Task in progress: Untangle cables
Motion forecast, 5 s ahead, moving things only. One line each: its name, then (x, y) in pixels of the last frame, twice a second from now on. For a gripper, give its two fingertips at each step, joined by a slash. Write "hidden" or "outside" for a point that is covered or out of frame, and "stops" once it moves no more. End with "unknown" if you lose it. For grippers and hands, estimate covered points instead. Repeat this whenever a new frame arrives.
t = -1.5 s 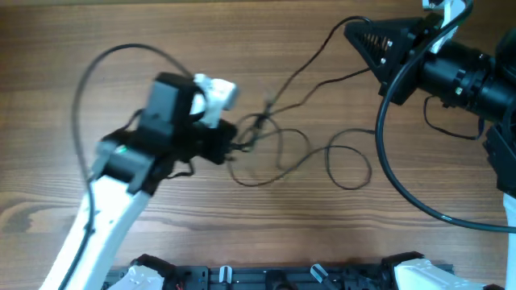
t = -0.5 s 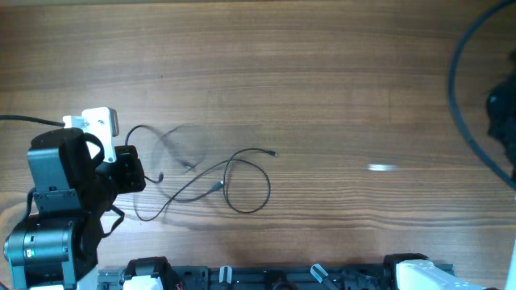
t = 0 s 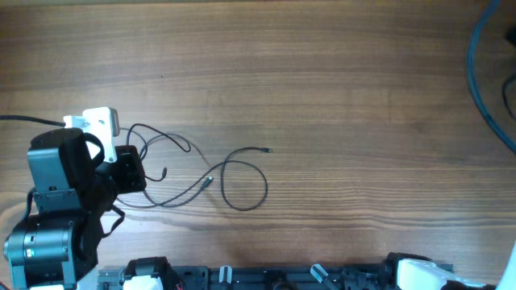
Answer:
thin black USB cable: (206, 174) (206, 174) (206, 174) (206, 174) (206, 174) (205, 172) (204, 164) (203, 160) stops
black cable: (510, 97) (510, 103) (510, 110) (508, 119) (506, 128) (505, 136) stops
black cable: (161, 165) (161, 165) (161, 165) (162, 164) (162, 162) (169, 155) (202, 125) (225, 113) (219, 120) (216, 112) (222, 119)
robot's left gripper: (130, 149)/(131, 149) (134, 149)/(134, 149) (135, 150)/(135, 150) (134, 147)/(134, 147) (134, 147)/(134, 147) (157, 123)/(157, 123) (186, 63)/(186, 63) (186, 56)/(186, 56) (185, 54)/(186, 55) (157, 35)/(157, 35) (160, 40)/(160, 40)
robot's right gripper: outside outside outside outside outside/(514, 173) (414, 68)/(434, 97) (286, 97)/(313, 87) (270, 47)/(305, 14) (296, 106)/(329, 78) (249, 166)/(249, 123) (203, 163)/(203, 161)

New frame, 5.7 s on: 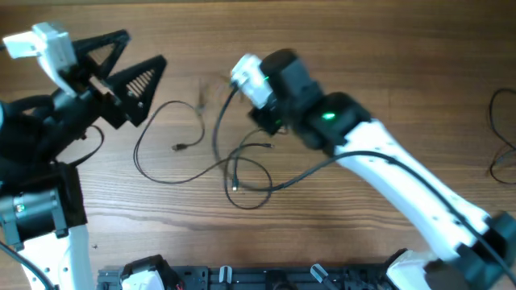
black cable: (230, 129) hidden (502, 125) (499, 133) (496, 145) (499, 146) (500, 142) (501, 138) (505, 129) stops
robot's left gripper: (128, 36)/(162, 60) (140, 83)/(165, 86) (156, 125)/(183, 129) (168, 131)/(196, 138) stops
robot's right gripper: (257, 93)/(257, 93) outside outside outside outside (496, 172)/(496, 172) (467, 189)/(467, 189) (486, 177)/(486, 177) outside (514, 133)/(514, 134) (493, 127)/(485, 163)

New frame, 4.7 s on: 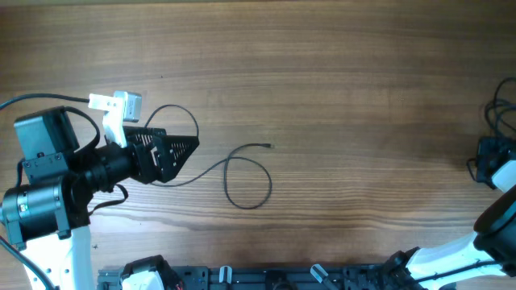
robot's left gripper: (166, 132)/(196, 140) (166, 132)/(196, 140) (148, 119)/(185, 125) (86, 135)/(125, 115) (85, 137)/(124, 116) (92, 138)/(129, 118) (93, 140)/(130, 120) (95, 148)/(133, 133) (48, 202)/(91, 171) (26, 217)/(71, 175) (29, 216)/(74, 175)
robot's right gripper: (488, 150)/(487, 152) (468, 113)/(459, 147) (394, 86)/(393, 76) (291, 128)/(283, 113) (285, 110)/(271, 83) (300, 56)/(278, 33) outside/(307, 17) (312, 95)/(341, 64) (251, 141)/(257, 96) (236, 177)/(238, 143) (240, 185)/(231, 155)

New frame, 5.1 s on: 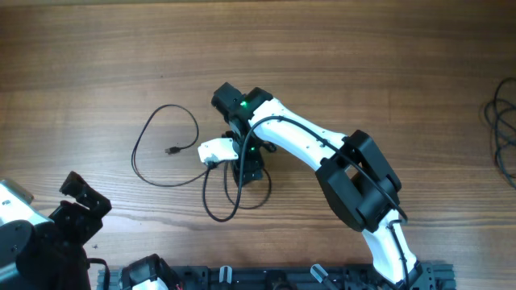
thin black USB cable: (203, 160) (202, 159) (201, 161) (201, 161) (201, 161) (201, 161) (201, 161) (201, 162) (201, 163) (206, 134) (295, 87)
robot's right gripper: (239, 184)/(231, 158) (225, 175)/(218, 146) (221, 171)/(218, 158) (219, 176)/(215, 146) (230, 172)/(227, 145) (238, 163)/(237, 137) (236, 167)/(237, 139) (237, 169)/(234, 149) (233, 161)/(233, 160) (246, 92)/(246, 91) outside

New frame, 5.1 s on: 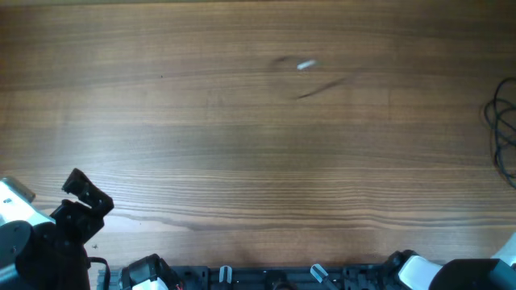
thin black USB cable: (318, 74) (380, 77) (442, 79) (479, 81) (479, 81) (479, 81) (486, 74) (493, 70) (498, 77) stops
robot's left gripper: (32, 212)/(79, 171) (34, 213)/(80, 172) (36, 213)/(82, 173) (39, 213)/(85, 174) (41, 212)/(87, 174) stops
robot's right gripper: outside outside outside outside (441, 101)/(441, 101) (421, 102)/(422, 102) (430, 96)/(430, 96) (494, 130)/(493, 130) (497, 120)/(494, 126) (449, 80)/(444, 114) (376, 29)/(392, 51)

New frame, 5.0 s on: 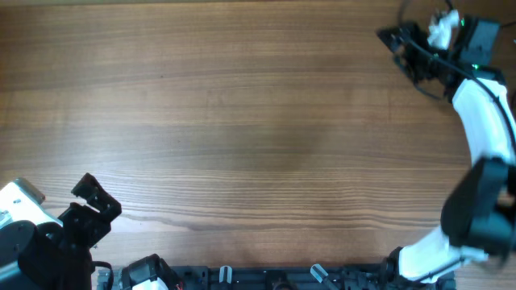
robot's left gripper: (45, 214)/(91, 176) (54, 210)/(104, 177) (62, 200)/(115, 175) (62, 201)/(115, 175) (64, 202)/(117, 176) (64, 202)/(117, 177) (64, 202)/(117, 177) (64, 202)/(117, 177) (65, 202)/(118, 177) (66, 203)/(119, 178) (65, 220)/(117, 196)
robot's right gripper: (376, 29)/(392, 51) (348, 105)/(383, 73) (436, 251)/outside outside (427, 268)/outside (360, 155)/(413, 127) (370, 139)/(417, 130) (384, 139)/(427, 142) (376, 149)/(416, 154) (382, 145)/(424, 149) (384, 145)/(426, 149)

